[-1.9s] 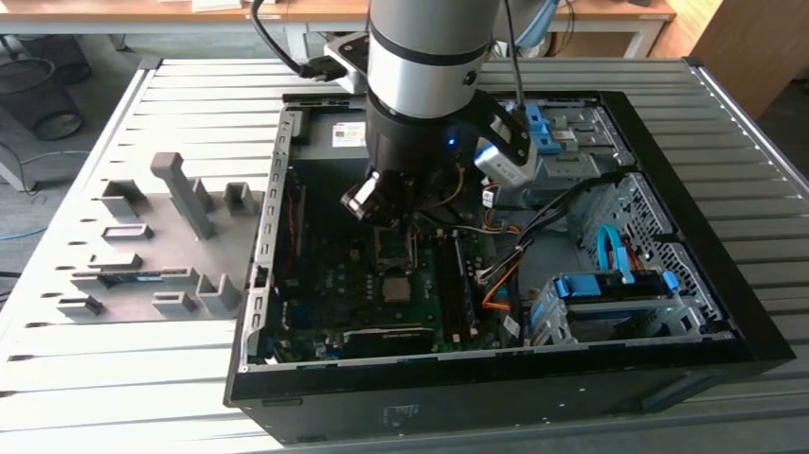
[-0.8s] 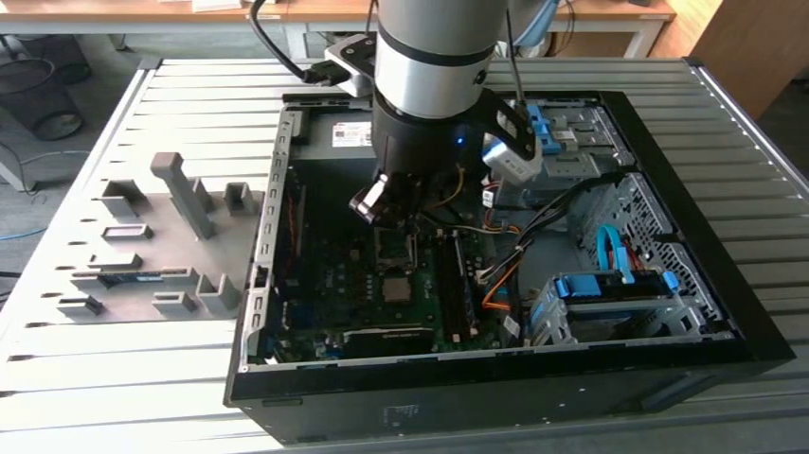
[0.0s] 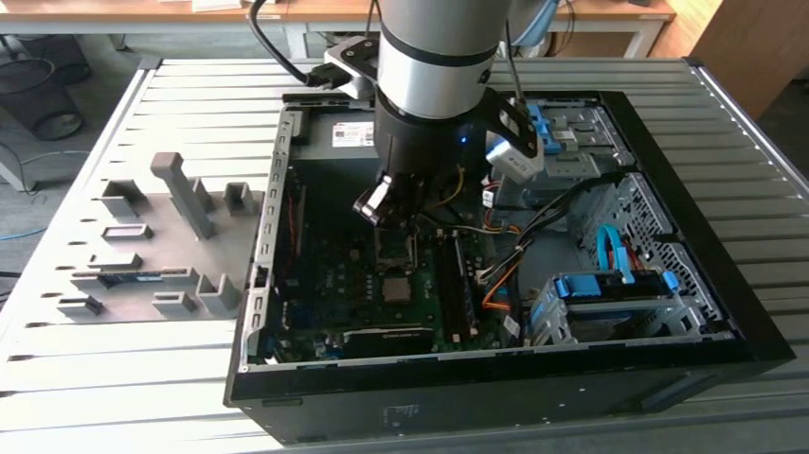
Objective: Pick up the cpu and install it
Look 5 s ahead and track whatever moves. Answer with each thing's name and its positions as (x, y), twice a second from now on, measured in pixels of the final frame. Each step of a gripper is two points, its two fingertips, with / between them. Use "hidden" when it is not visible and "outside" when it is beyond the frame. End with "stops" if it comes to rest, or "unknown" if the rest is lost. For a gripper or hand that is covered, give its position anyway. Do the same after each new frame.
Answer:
gripper: (402, 232)/(402, 232) (403, 232)/(403, 232) (404, 233)/(404, 233) (404, 233)/(404, 233) (404, 233)/(404, 233) (404, 234)/(404, 234) (405, 232)/(405, 232) (406, 220)/(406, 220) (423, 220)/(423, 220) (440, 222)/(440, 222) (443, 223)/(443, 223)

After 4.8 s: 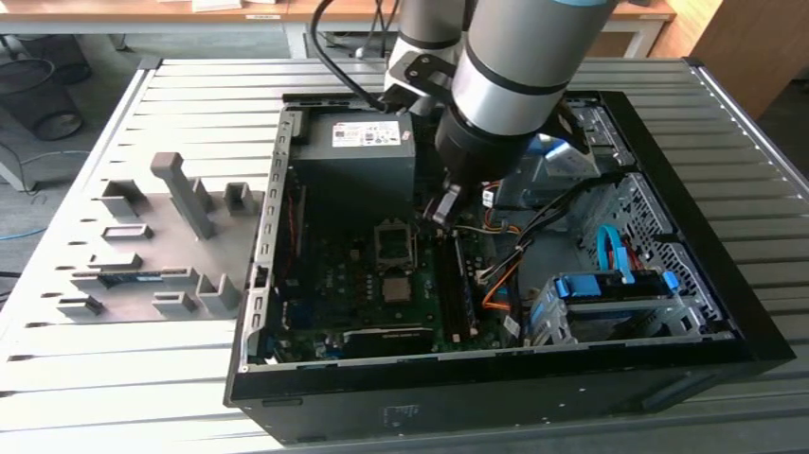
gripper: (443, 223)/(443, 223) (443, 225)/(443, 225) (442, 228)/(442, 228) (440, 233)/(440, 233) (436, 237)/(436, 237) (436, 241)/(436, 241) (434, 239)/(434, 239) (433, 235)/(433, 235) (432, 230)/(432, 230) stops

